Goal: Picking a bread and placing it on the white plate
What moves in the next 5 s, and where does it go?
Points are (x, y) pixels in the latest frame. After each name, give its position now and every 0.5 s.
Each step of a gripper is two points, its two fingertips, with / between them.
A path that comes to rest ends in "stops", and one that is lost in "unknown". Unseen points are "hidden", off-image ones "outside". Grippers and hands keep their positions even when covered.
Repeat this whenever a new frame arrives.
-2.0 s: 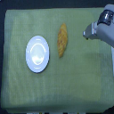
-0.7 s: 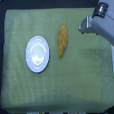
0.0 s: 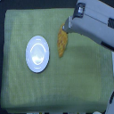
golden bread: (62, 40) (62, 40) (62, 40) (62, 40) (63, 40) (64, 41) (64, 41) (63, 41) (63, 40) (64, 39) (64, 37)
robot gripper: (68, 33)/(82, 35) (60, 31)/(74, 32) (56, 29)/(69, 31) (55, 31)/(68, 33) (56, 33)/(68, 35) (58, 34)/(69, 36) (59, 34)/(68, 35) (60, 33)/(67, 35) (61, 33)/(66, 34) (62, 30)/(67, 31) (62, 28)/(67, 28)

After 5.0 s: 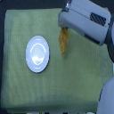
golden bread: (64, 37) (53, 43) (40, 49) (35, 55) (35, 55) (35, 54) (35, 52) (36, 50) stops
robot gripper: (62, 28)/(67, 28) (51, 33)/(56, 34) (37, 39)/(43, 39) (33, 46)/(38, 46) (32, 45)/(38, 45) (32, 44)/(38, 45) (31, 44)/(40, 44) (29, 43)/(41, 43) (29, 36)/(43, 37) (35, 30)/(48, 31) (48, 26)/(62, 28)

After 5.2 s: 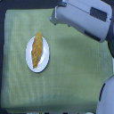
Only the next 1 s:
robot gripper: (55, 25)/(69, 26) (71, 27)/(85, 28) (80, 30)/(94, 31)

